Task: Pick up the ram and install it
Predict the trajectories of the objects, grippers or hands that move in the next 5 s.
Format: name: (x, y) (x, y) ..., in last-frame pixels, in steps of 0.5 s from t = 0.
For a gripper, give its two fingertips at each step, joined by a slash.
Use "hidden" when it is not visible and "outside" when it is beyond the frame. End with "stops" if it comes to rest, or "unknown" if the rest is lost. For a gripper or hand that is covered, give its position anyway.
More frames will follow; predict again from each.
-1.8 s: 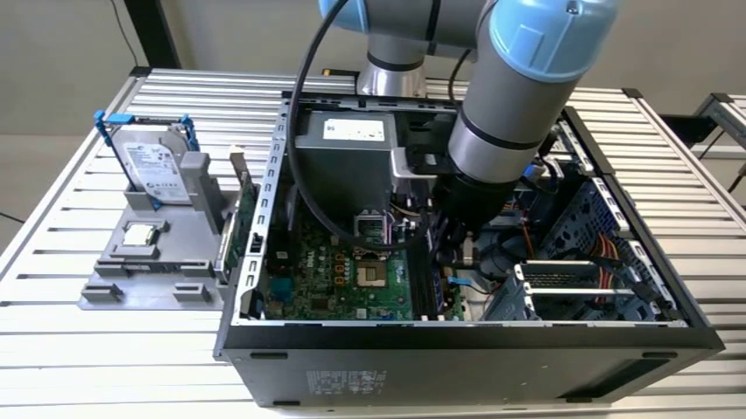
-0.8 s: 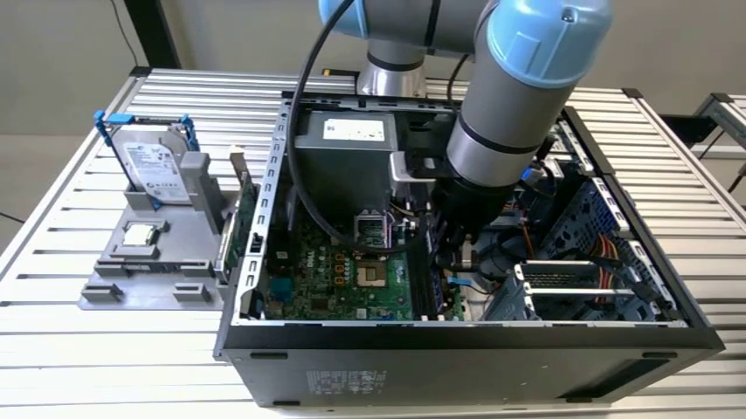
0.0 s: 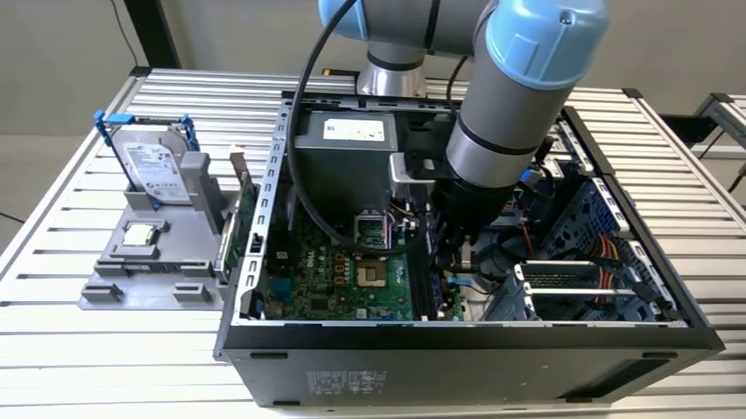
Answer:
gripper: (435, 267)/(435, 267) (435, 267)/(435, 267) (435, 265)/(435, 265) (437, 260)/(437, 260) (438, 256)/(438, 256) (439, 253)/(439, 253) (439, 252)/(439, 252) (440, 250)/(440, 250) (441, 247)/(441, 247) (442, 245)/(442, 245) (443, 242)/(443, 242)

